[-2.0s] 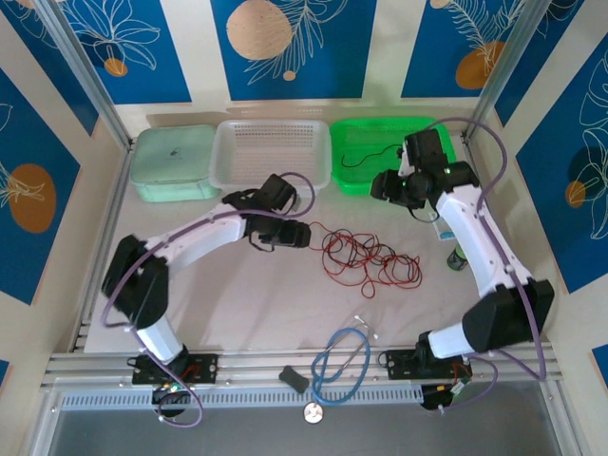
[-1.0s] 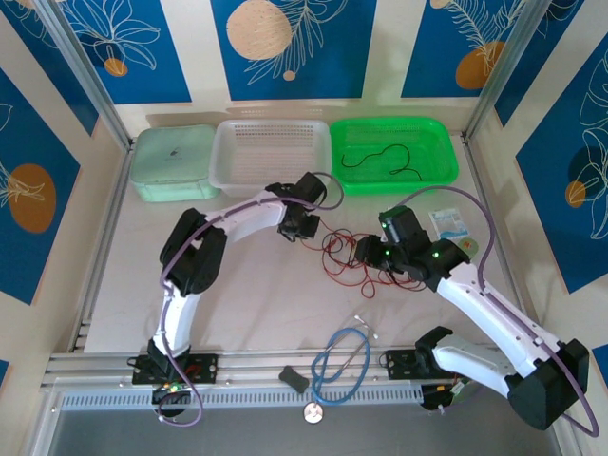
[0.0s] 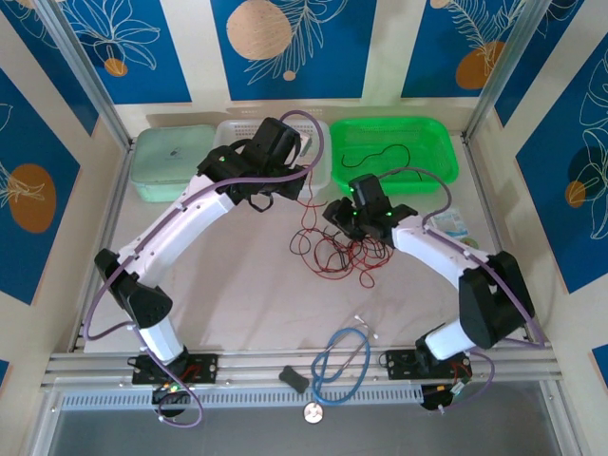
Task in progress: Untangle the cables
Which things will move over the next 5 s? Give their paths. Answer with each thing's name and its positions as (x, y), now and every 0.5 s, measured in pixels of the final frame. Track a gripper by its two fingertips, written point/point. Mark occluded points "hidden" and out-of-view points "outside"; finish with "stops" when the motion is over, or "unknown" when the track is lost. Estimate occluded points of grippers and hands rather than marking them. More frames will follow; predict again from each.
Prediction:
thin red cable: (315, 207) (305, 186) (290, 154) (278, 126) (290, 143) (292, 168) (282, 175) stops
thin black cable: (349, 249) (343, 253) (339, 254) (338, 255) (338, 255) (338, 255) (338, 255) (338, 255) (337, 255) (334, 247) (338, 228)
robot's left gripper: (296, 178)/(296, 178) (287, 163)/(287, 163) (259, 129)/(259, 129) (249, 102)/(249, 102) (263, 115)/(263, 115) (270, 156)/(272, 156) (252, 147)/(284, 152) (240, 138)/(276, 144) (230, 160)/(267, 166) (243, 173)/(278, 182) (265, 207)/(290, 218)
robot's right gripper: (329, 216)/(339, 223) (326, 238)/(333, 244) (327, 241)/(333, 246) (328, 243)/(337, 246) (351, 251)/(362, 254) (356, 263)/(367, 266) (349, 265)/(360, 268) (341, 261)/(351, 263) (333, 256)/(343, 258) (337, 255)/(337, 255) (341, 211)/(341, 211)

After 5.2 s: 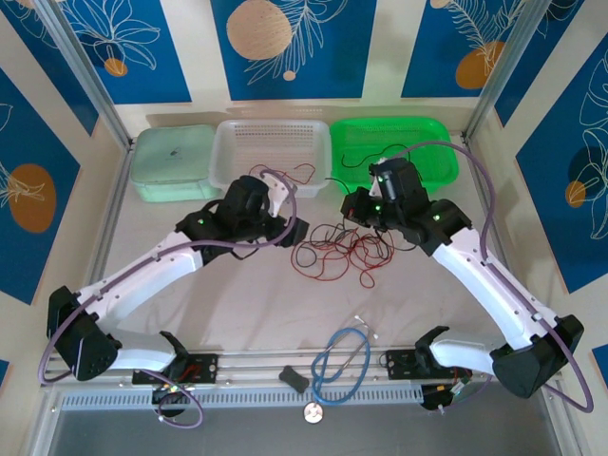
thin black cable: (341, 219) (343, 217) (348, 214) (357, 207) (368, 198) (378, 188) (383, 180) (385, 172) (386, 170) (393, 164) (412, 141)
thin red cable: (332, 248) (332, 248) (332, 247) (332, 246) (332, 245) (332, 244) (333, 243) (333, 243) (333, 243) (322, 241) (314, 234)
thin red cable: (322, 261) (322, 261) (322, 261) (322, 261) (322, 261) (322, 261) (322, 261) (322, 261) (322, 261) (309, 258) (295, 256)
robot's left gripper: (281, 212)/(305, 225) (322, 234)/(340, 255) (330, 234)/(333, 238) (294, 208)/(294, 208) (286, 205)/(286, 205) (258, 223)/(269, 215) (284, 223)/(304, 227) (331, 250)/(353, 267) (346, 238)/(366, 248) (326, 247)/(326, 247) (289, 253)/(289, 253)
robot's right gripper: (345, 206)/(345, 206) (347, 204)/(347, 204) (351, 202)/(351, 202) (378, 201)/(378, 201) (396, 209)/(396, 209) (420, 182)/(420, 182) (418, 145)/(418, 145) (416, 136)/(417, 136) (413, 135)/(414, 135) (430, 134)/(430, 134) (469, 97)/(469, 97)

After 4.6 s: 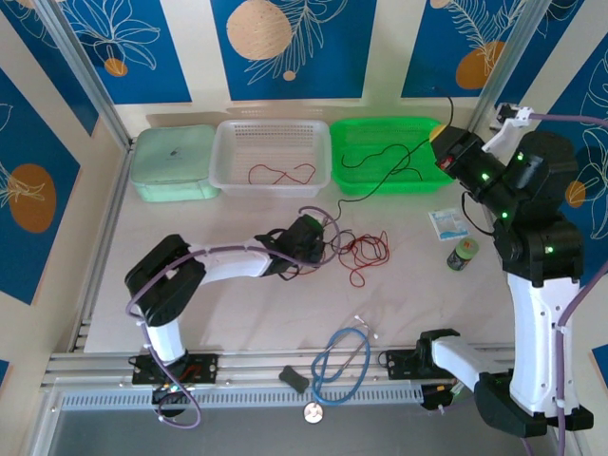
thin black cable: (394, 162) (416, 136) (437, 110) (443, 100) (468, 79) (508, 51) (451, 97) (401, 124) (373, 154) (371, 154) (368, 154)
thin red cable: (319, 240) (313, 232) (307, 224) (309, 222) (301, 218) (286, 215) (284, 213) (278, 212) (273, 212) (272, 204) (271, 196)
thin red cable: (306, 257) (292, 256) (279, 255) (279, 255) (276, 254) (271, 253) (271, 253) (270, 253) (270, 253) stops
thin black cable: (325, 247) (321, 247) (317, 246) (317, 246) (316, 246) (313, 245) (313, 245) (312, 245) (311, 245) stops
robot's left gripper: (315, 247)/(315, 247) (288, 254)/(288, 254) (281, 253)/(281, 253) (281, 253)/(281, 253) (277, 253)/(277, 253) (274, 252)/(274, 252) (276, 238)/(276, 238) (272, 234)/(272, 234) (274, 224)/(274, 224) (275, 198)/(276, 198) (276, 195)/(276, 195)
robot's right gripper: (438, 130)/(438, 130) (470, 91)/(471, 91) (499, 69)/(499, 69) (495, 52)/(495, 52) (528, 28)/(528, 28) (545, 19)/(545, 19) (487, 47)/(488, 47) (422, 111)/(422, 111) (397, 142)/(397, 143) (380, 147)/(399, 157) (387, 137)/(411, 147)

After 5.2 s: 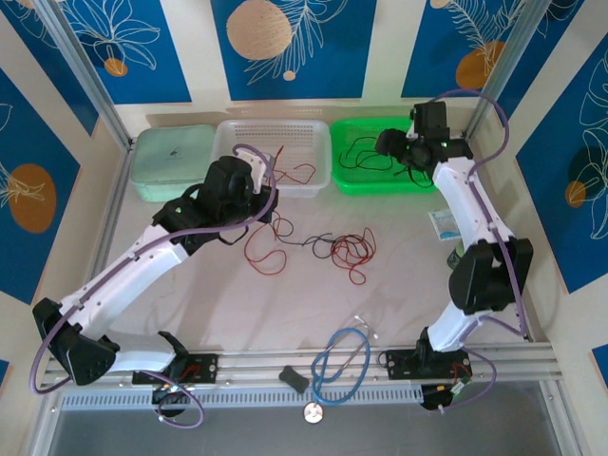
thin red cable: (271, 193) (271, 186) (271, 186) (269, 183) (267, 177) (266, 175) (264, 171) (257, 153) (255, 128) (266, 134) (277, 154)
thin red cable: (266, 249) (266, 249) (267, 250) (268, 252) (268, 254) (268, 254) (269, 254) (274, 258) (282, 259) (284, 259) (295, 258)
thin black cable: (308, 240) (308, 240) (308, 242) (311, 247) (316, 256) (317, 259) stops
robot's left gripper: (275, 193)/(275, 193) (275, 185)/(275, 185) (274, 185)/(275, 185) (272, 178)/(272, 178) (267, 164)/(267, 164) (268, 164)/(268, 164) (266, 163)/(266, 163) (253, 130)/(253, 130) (254, 114)/(254, 114) (265, 119)/(266, 119) (262, 141)/(284, 145)
robot's right gripper: (383, 146)/(407, 155) (325, 221)/(341, 235) (289, 221)/(299, 237) (296, 238)/(297, 238) (309, 248)/(316, 254) (287, 219)/(297, 238) (270, 225)/(271, 228) (296, 243)/(296, 244) (306, 251)/(306, 251) (303, 251)/(303, 251) (305, 240)/(305, 240)

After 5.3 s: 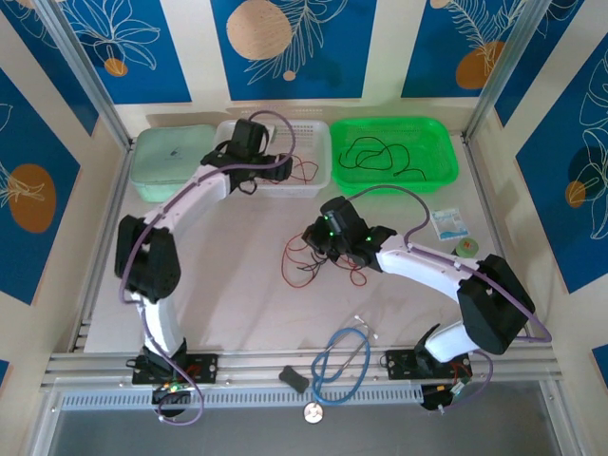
thin red cable: (302, 257) (309, 246) (315, 237) (318, 234) (320, 229) (330, 210) (335, 175) (321, 138) (305, 132) (289, 153) (284, 165)
robot's left gripper: (254, 159)/(284, 164) (255, 226)/(272, 229) (286, 237)/(299, 243) (296, 232)/(307, 238) (306, 230)/(306, 230) (283, 232)/(284, 232) (276, 229)/(279, 230) (229, 205)/(258, 210) (207, 221)/(243, 222) stops
robot's right gripper: (308, 236)/(308, 236) (317, 224)/(317, 224) (322, 216)/(322, 216) (324, 214)/(325, 214) (327, 214)/(327, 214) (369, 177)/(369, 178) (381, 124)/(381, 124) (339, 60)/(339, 60) (304, 66)/(304, 66) (281, 119)/(281, 120) (283, 154)/(292, 157)

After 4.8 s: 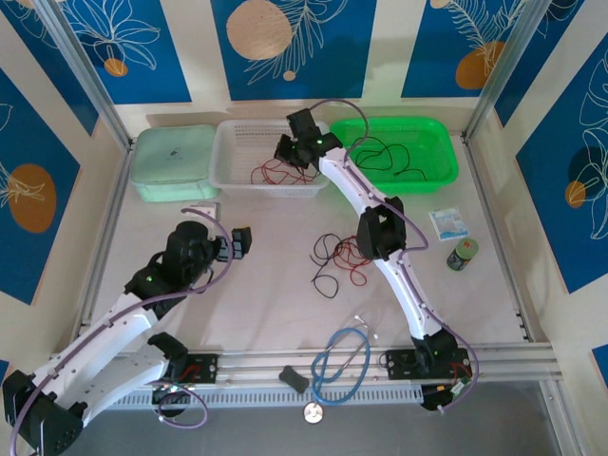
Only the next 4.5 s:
robot's left gripper: (207, 225)/(243, 227) (216, 223)/(251, 227) (252, 237)/(282, 246) (303, 228)/(321, 239) (321, 233)/(341, 244) (316, 229)/(334, 240) (319, 227)/(334, 235) (324, 224)/(332, 228) (320, 227)/(331, 233) (321, 231)/(326, 233)
robot's right gripper: (283, 154)/(283, 154) (284, 155)/(297, 158) (299, 130)/(323, 134) (348, 182)/(370, 188) (406, 202)/(425, 213) (410, 208)/(427, 219) stops

